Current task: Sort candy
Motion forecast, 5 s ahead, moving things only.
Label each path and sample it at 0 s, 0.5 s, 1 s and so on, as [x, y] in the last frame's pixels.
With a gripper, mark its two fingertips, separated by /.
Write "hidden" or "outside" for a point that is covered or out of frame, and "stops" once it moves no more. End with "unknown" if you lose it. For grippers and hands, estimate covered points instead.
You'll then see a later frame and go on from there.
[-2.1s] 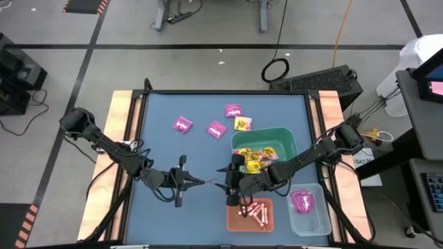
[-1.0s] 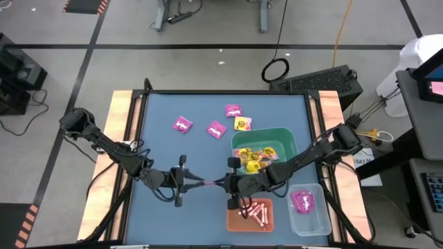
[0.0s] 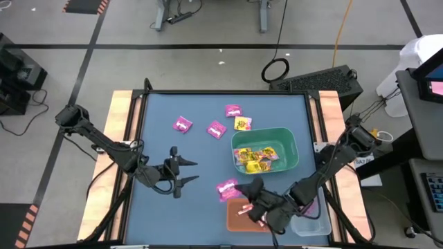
pink candy packet: [228, 189] [230, 189] [217, 181] [217, 183] [217, 185] [219, 183] [222, 179] [258, 189] [290, 197] [299, 203] [302, 207]
robot's left gripper: [198, 165]/[199, 177] [198, 163]/[200, 175] [200, 154]/[202, 166] [200, 154]/[202, 165] [200, 154]/[202, 165] [200, 153]/[203, 165] [200, 152]/[203, 163] [199, 151]/[202, 163] [198, 145]/[202, 156] [194, 138]/[199, 147] [192, 130]/[197, 139]
robot's right gripper: [235, 186]/[235, 186] [238, 185]/[238, 185] [225, 182]/[225, 182] [219, 182]/[219, 182] [220, 185]/[220, 185] [225, 184]/[225, 184] [227, 178]/[227, 178] [260, 193]/[260, 193] [300, 199]/[300, 199] [314, 204]/[314, 204] [315, 209]/[316, 206]

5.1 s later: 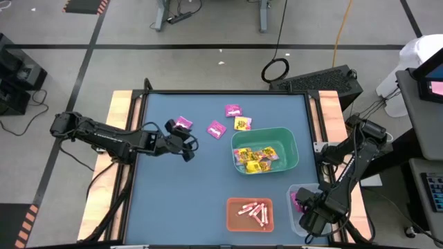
pink candy packet: [302, 208] [304, 213] hidden [306, 220] [306, 220] [306, 220] [306, 220] hidden hidden hidden hidden
pink candy packet: [182, 124] [182, 124] [182, 124] [181, 124] [179, 122] [176, 120] [175, 119] [174, 118] [173, 118] [176, 123] [179, 124]
robot's left gripper: [192, 130]/[197, 139] [193, 134]/[198, 142] [184, 125]/[190, 133] [189, 124]/[194, 131] [187, 122]/[190, 126] [188, 125]/[188, 125] [184, 124]/[186, 127] [178, 120]/[184, 126] [182, 124]/[182, 124] [191, 128]/[191, 128] [170, 121]/[171, 121]
robot's right gripper: [314, 210]/[316, 206] [312, 220]/[315, 214] [279, 213]/[279, 206] [267, 200]/[268, 194] [264, 202]/[265, 196] [263, 203]/[264, 197] [261, 201]/[262, 195] [260, 203]/[260, 197] [259, 204]/[260, 197] [256, 200]/[257, 194] [249, 202]/[250, 196]

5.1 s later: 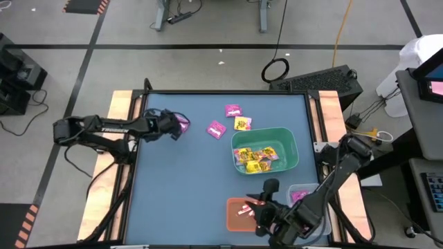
pink candy packet: [180, 124] [183, 126] [186, 139] [189, 158] [192, 174] [191, 174] [192, 174] [196, 175] stops
robot's left gripper: [169, 119]/[170, 120] [175, 123]/[177, 125] [184, 145]/[186, 147] [188, 166]/[188, 169] [193, 175]/[193, 179] [186, 174]/[186, 178] [188, 171]/[188, 174] [190, 171]/[191, 174] [202, 184]/[202, 189] [206, 173]/[208, 184] [204, 175]/[205, 180]
robot's right gripper: [246, 200]/[247, 194] [227, 196]/[228, 190] [223, 195]/[223, 189] [209, 191]/[210, 185] [209, 191]/[210, 185] [204, 185]/[204, 180] [203, 182]/[203, 176] [203, 182]/[203, 173] [212, 193]/[211, 183] [225, 201]/[225, 192] [225, 201]/[224, 192]

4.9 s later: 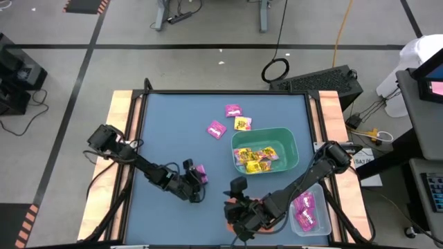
pink candy packet: [198, 174] [194, 171] hidden hidden hidden [203, 186] [203, 186] [203, 187] [205, 174] [208, 178] [209, 177]
robot's left gripper: [205, 174]/[206, 182] [202, 177]/[202, 177] [198, 183]/[198, 183] [197, 189]/[197, 189] [197, 192]/[197, 192] [196, 187]/[195, 192] [198, 185]/[197, 192] [201, 190]/[201, 190] [200, 177]/[201, 177] [201, 180]/[201, 180] [199, 205]/[199, 205]
robot's right gripper: [225, 201]/[224, 192] [225, 201]/[224, 192] [214, 203]/[215, 193] [203, 192]/[204, 182] [199, 191]/[199, 186] [207, 185]/[207, 185] [209, 185]/[209, 185] [209, 185]/[209, 185] [224, 184]/[225, 177] [237, 186]/[239, 179] [236, 194]/[237, 187]

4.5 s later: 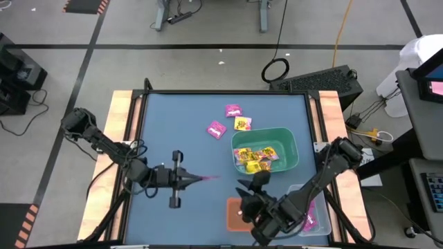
pink candy packet: [208, 178] [209, 177] [210, 176] [211, 178] [217, 184] [244, 192] [271, 199] [293, 207] [299, 212] [302, 217] [302, 219]
robot's left gripper: [201, 180]/[201, 180] [199, 205]/[199, 205] [201, 173]/[201, 173] [201, 182]/[201, 182] [205, 184]/[205, 184] [207, 181]/[207, 182] [208, 165]/[209, 177] [209, 150]/[212, 162] [210, 145]/[213, 155] [211, 143]/[215, 153] [210, 133]/[214, 143]
robot's right gripper: [237, 186]/[239, 179] [236, 194]/[237, 187] [222, 186]/[224, 178] [222, 185]/[224, 177] [218, 185]/[220, 177] [218, 181]/[218, 181] [251, 186]/[251, 186] [299, 199]/[299, 199] [316, 208]/[316, 208] [321, 212]/[321, 212] [313, 207]/[313, 206]

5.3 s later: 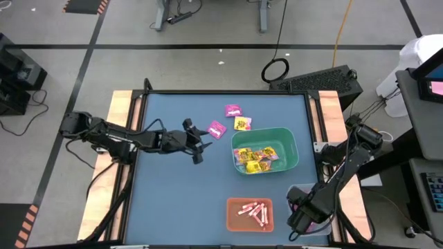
pink candy packet: [217, 129] [217, 129] [217, 129] [217, 129] [217, 129] [217, 129] [217, 129] [217, 129] [217, 127] [211, 135] [203, 151]
robot's left gripper: [210, 133]/[212, 143] [209, 133]/[211, 143] [209, 126]/[211, 135] [211, 125]/[212, 134] [210, 125]/[211, 132] [209, 120]/[211, 126] [209, 127]/[211, 132] [208, 126]/[211, 130] [212, 128]/[213, 129] [210, 130]/[210, 130] [200, 143]/[200, 143]
robot's right gripper: [306, 211]/[309, 207] [306, 220]/[311, 212] [280, 180]/[283, 173] [255, 125]/[259, 119] [239, 116]/[242, 110] [235, 118]/[237, 112] [226, 129]/[229, 124] [224, 137]/[227, 132] [223, 139]/[227, 133] [224, 141]/[227, 135] [218, 146]/[222, 141]

